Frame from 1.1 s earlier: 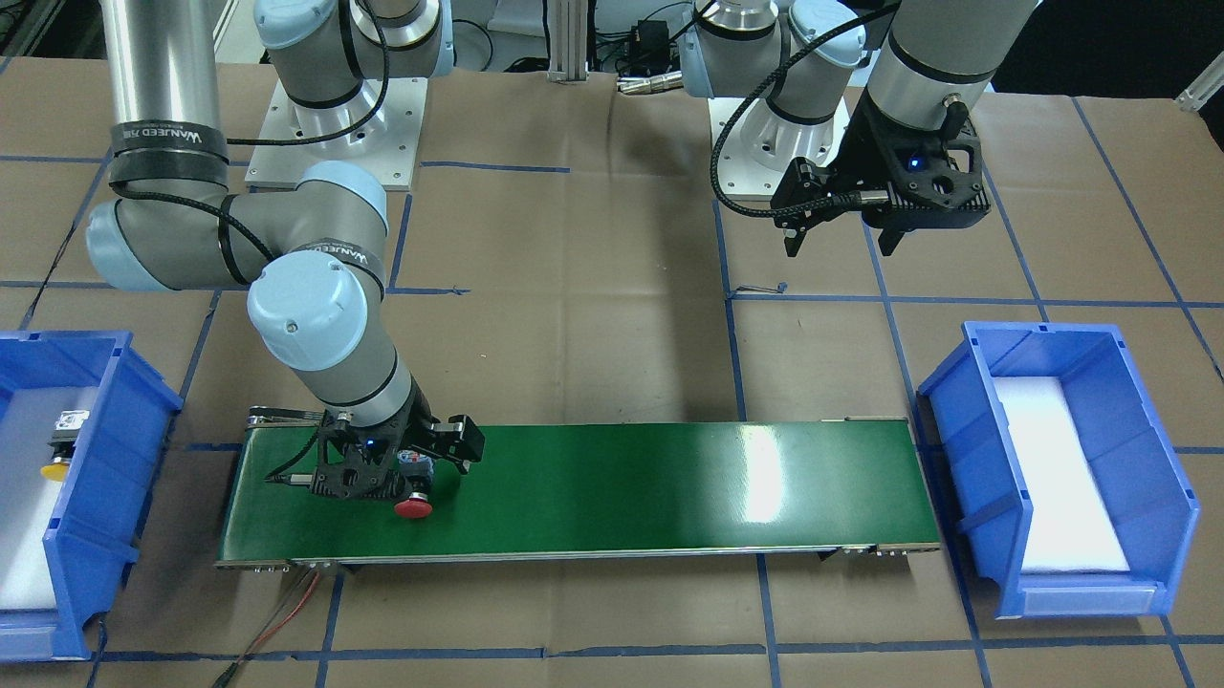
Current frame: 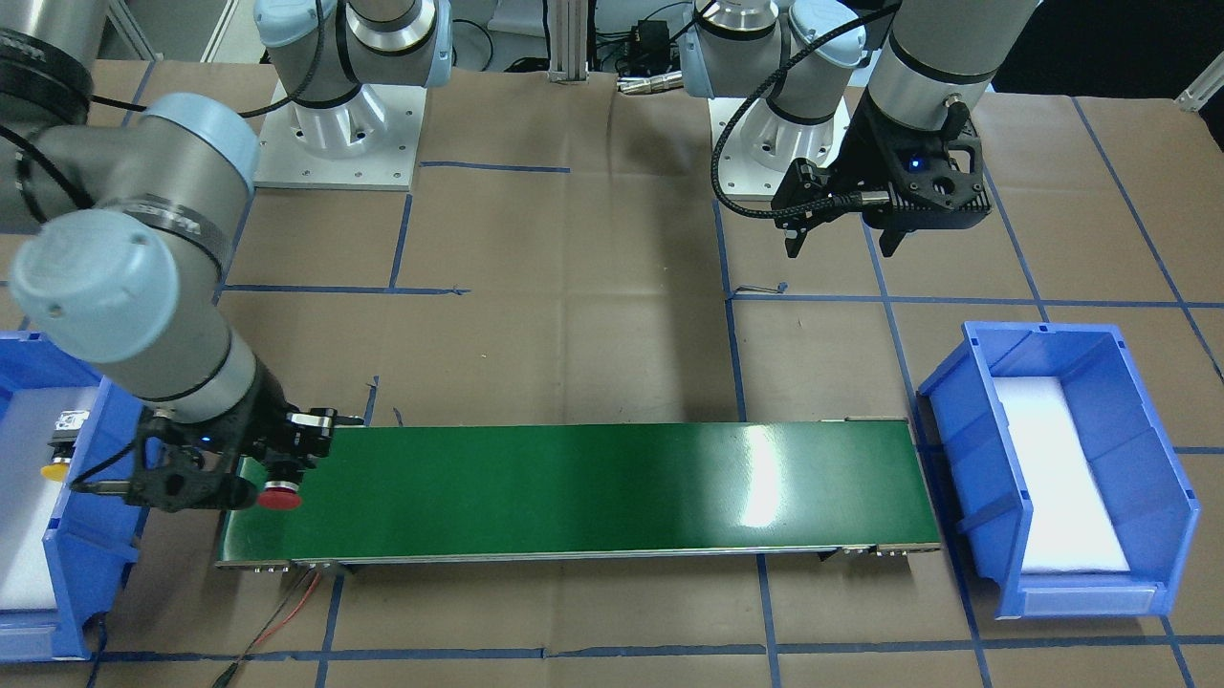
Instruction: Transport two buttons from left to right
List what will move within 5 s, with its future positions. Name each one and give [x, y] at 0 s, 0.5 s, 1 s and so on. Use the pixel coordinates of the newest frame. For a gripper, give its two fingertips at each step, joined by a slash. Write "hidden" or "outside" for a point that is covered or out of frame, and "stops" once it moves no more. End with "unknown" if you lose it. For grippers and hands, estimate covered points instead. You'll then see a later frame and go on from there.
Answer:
red push button: [281, 478] hidden hidden hidden hidden [3, 545] [16, 540] stops
robot's right gripper: [313, 461]/[275, 459] [64, 463]/[17, 467] outside outside [20, 539]/outside [27, 536]/outside [46, 529]/[10, 533] [38, 527]/outside [27, 527]/outside outside [31, 432]/outside

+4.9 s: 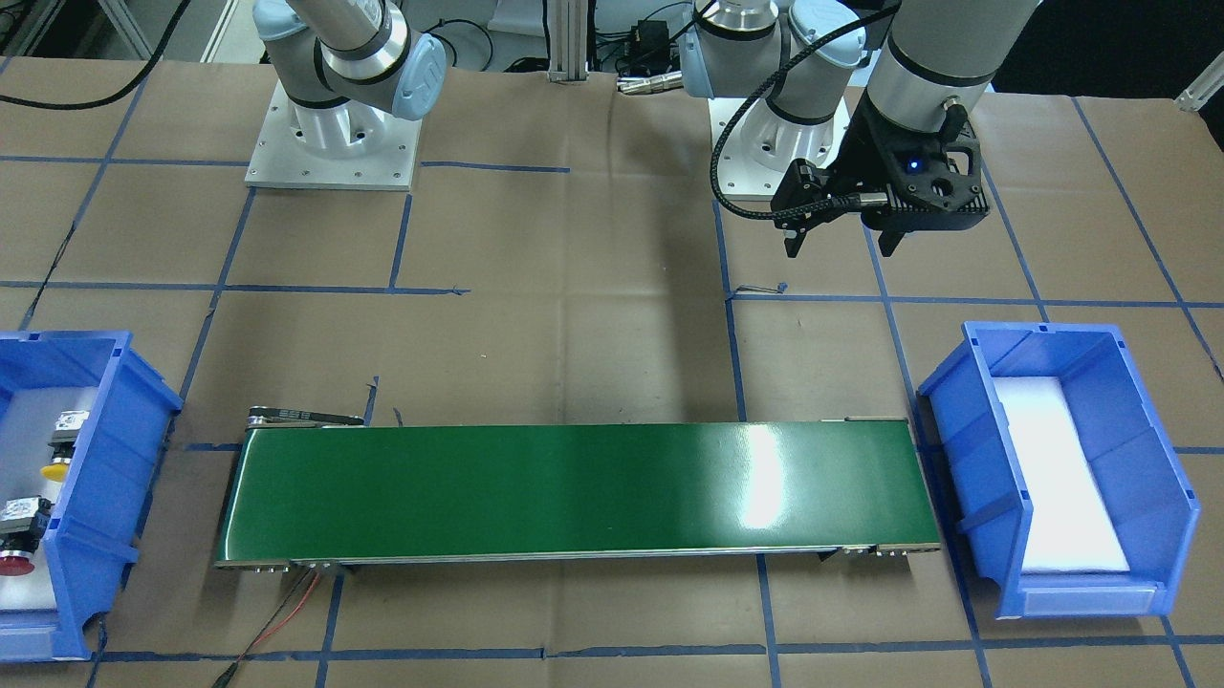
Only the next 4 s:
robot's right gripper: outside [203, 332]/[86, 331] [327, 258]/[220, 249] [339, 220]/[235, 211] stops

